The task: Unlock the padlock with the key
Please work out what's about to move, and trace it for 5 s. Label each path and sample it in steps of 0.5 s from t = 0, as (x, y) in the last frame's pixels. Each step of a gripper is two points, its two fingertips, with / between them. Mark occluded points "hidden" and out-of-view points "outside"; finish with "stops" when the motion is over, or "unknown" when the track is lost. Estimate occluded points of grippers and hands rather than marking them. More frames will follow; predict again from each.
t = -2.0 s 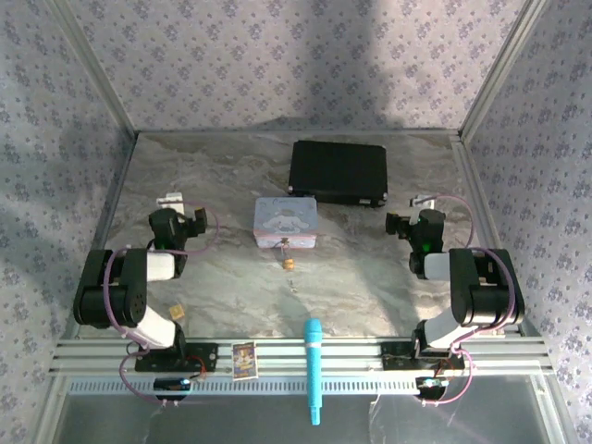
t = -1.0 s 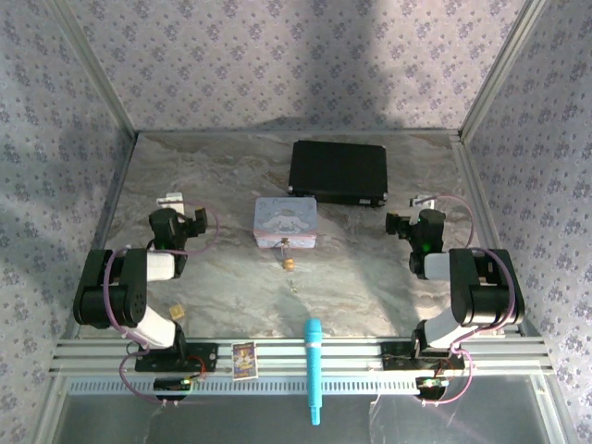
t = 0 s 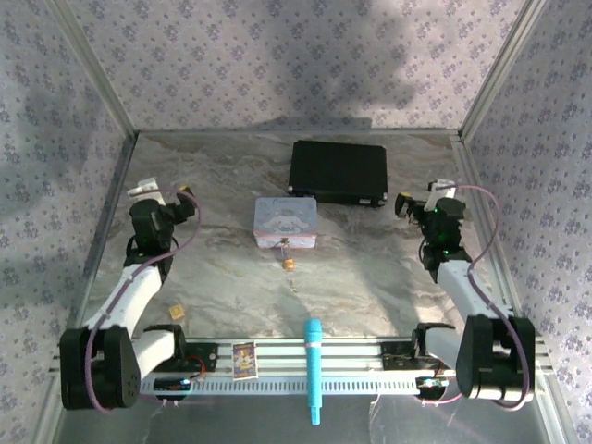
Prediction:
small silver key: (292, 287) hidden hidden hidden hidden hidden hidden hidden hidden hidden (267, 232)
robot's left gripper: (150, 201)/(182, 190) (203, 230)/(225, 215) (252, 270)/(274, 259) (250, 268)/(272, 257) (247, 269)/(269, 257) (251, 270)/(267, 259) (266, 284)/(274, 259) (279, 281)/(279, 252) (280, 269)/(279, 256) (274, 266)/(274, 266) (265, 247)/(265, 247)
robot's right gripper: (406, 194)/(439, 199) (352, 220)/(379, 221) (303, 281)/(316, 274) (289, 286)/(298, 281) (292, 288)/(299, 285) (299, 285)/(300, 284) (291, 276)/(292, 276) (272, 268)/(272, 268) (274, 269)/(275, 269) (277, 267)/(278, 267) (279, 255)/(299, 250)

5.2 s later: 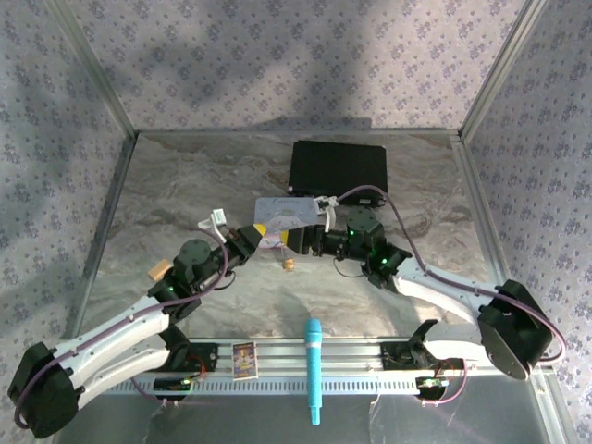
small silver key: (267, 232) (266, 232) (264, 231) (267, 232) (275, 229) (304, 240) (317, 256) (316, 262) (310, 266) (305, 265) (302, 263)
robot's left gripper: (264, 228)/(264, 228) (265, 222)/(265, 222) (264, 220)/(264, 220) (264, 223)/(264, 223) (254, 233)/(263, 223) (261, 249)/(281, 243) (280, 254)/(298, 252) (284, 255)/(294, 254) (288, 253)/(290, 252) stops
robot's right gripper: (281, 235)/(291, 233) (266, 234)/(269, 233) (265, 232)/(266, 232) (271, 231)/(271, 231) (280, 229)/(280, 229) (310, 242)/(310, 242) (321, 258)/(321, 258) (321, 260)/(321, 260) (312, 266)/(313, 266) (308, 268)/(308, 268) (307, 267)/(307, 267)

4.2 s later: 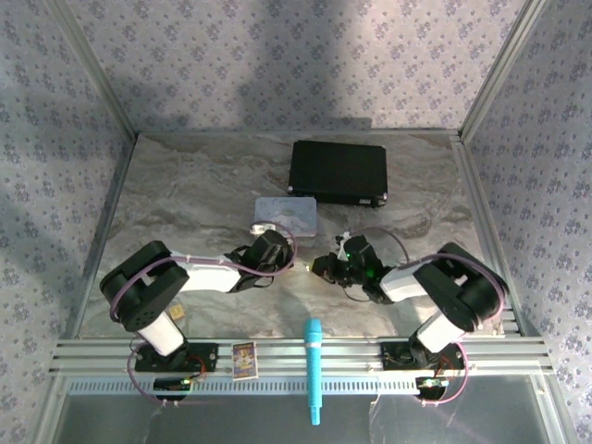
robot's left gripper: (288, 252)/(290, 252) (287, 251)/(288, 251) (289, 250)/(289, 249) (288, 249)/(289, 248) (289, 249)/(289, 248) (288, 249)/(289, 248) (291, 247)/(291, 246) (293, 247)/(293, 246) (295, 249)/(295, 248) (297, 256)/(299, 252) (282, 268)/(294, 252)
robot's right gripper: (311, 267)/(311, 267) (308, 269)/(308, 269) (306, 265)/(306, 265) (305, 265)/(305, 265) (305, 263)/(305, 264) (303, 263)/(303, 264) (306, 259)/(306, 259) (309, 253)/(309, 253) (307, 255)/(307, 256) (312, 262)/(312, 262) (314, 260)/(314, 260)

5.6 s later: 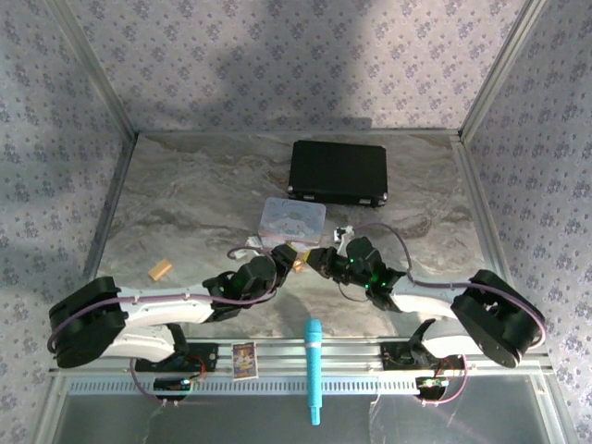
small silver key: (302, 260) (299, 259) (292, 256) (283, 246) (289, 241) (295, 249) (297, 247) (296, 246) (294, 247) (296, 245) (302, 244)
robot's left gripper: (291, 258)/(294, 250) (288, 263)/(293, 250) (292, 258)/(292, 258) (280, 245)/(280, 245) (289, 237)/(289, 237) (291, 249)/(291, 249) (291, 244)/(291, 244) (292, 243)/(292, 243) (293, 245)/(293, 245) (291, 242)/(292, 244) (269, 240)/(287, 237)
robot's right gripper: (305, 256)/(305, 256) (303, 255)/(304, 255) (298, 255)/(298, 255) (307, 245)/(327, 255) (335, 245)/(362, 245) (325, 238)/(344, 235) (306, 243)/(308, 241) (297, 253)/(299, 249) (296, 249)/(297, 246) (296, 247)/(297, 246) (317, 239)/(317, 239)

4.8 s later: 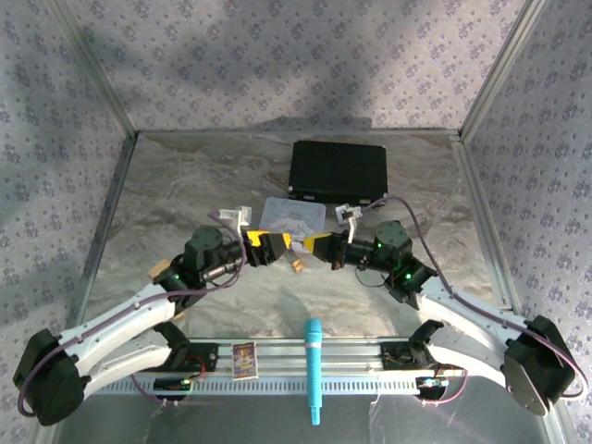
small silver key: (300, 241) (306, 248) (312, 255) (317, 260) (318, 263) (319, 264) (321, 264) (320, 266) stops
brass padlock: (295, 262) hidden hidden hidden hidden hidden (310, 265) stops
robot's left gripper: (271, 235)/(288, 236) (280, 255)/(299, 251) (281, 261)/(299, 257) (282, 261)/(294, 258) (289, 260)/(297, 258) (296, 265)/(303, 262) (303, 264)/(308, 259) stops
robot's right gripper: (305, 242)/(305, 242) (328, 244)/(329, 245) (328, 252)/(328, 252) (319, 259)/(319, 259) (324, 262)/(324, 262) (329, 266)/(329, 266) (325, 264)/(325, 264) (327, 266)/(327, 266) (324, 267)/(324, 267) (328, 264)/(329, 264) (329, 264)/(329, 264)

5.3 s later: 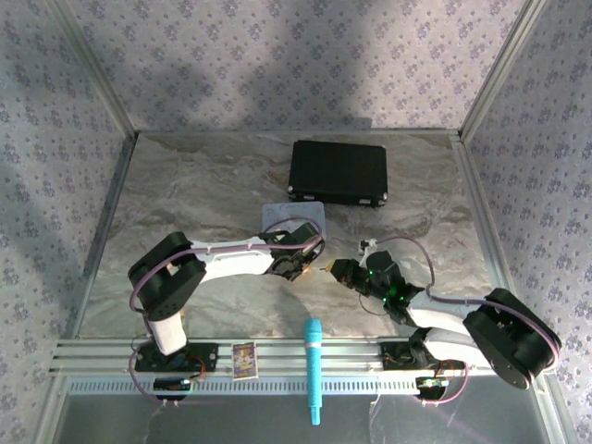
small silver key: (323, 269) (315, 261) (308, 253) (303, 249) (300, 248) (298, 244) (296, 238) (297, 235) (295, 237) (295, 238) (306, 236)
robot's left gripper: (296, 269)/(307, 257) (278, 274)/(299, 253) (298, 257)/(307, 240) (298, 245)/(300, 237) (298, 244)/(298, 244) (283, 231)/(283, 231) (296, 226)/(296, 226) (298, 223)/(298, 223) (297, 224)/(297, 224) (292, 223)/(297, 225) (269, 229)/(285, 224)
robot's right gripper: (330, 265)/(330, 265) (327, 257)/(327, 257) (314, 245)/(314, 245) (310, 246)/(310, 246) (307, 248)/(307, 248) (322, 229)/(336, 229) (298, 240)/(301, 234) (299, 236)/(299, 234) (298, 237)/(298, 235) (296, 237)/(296, 237) (311, 243)/(311, 243)

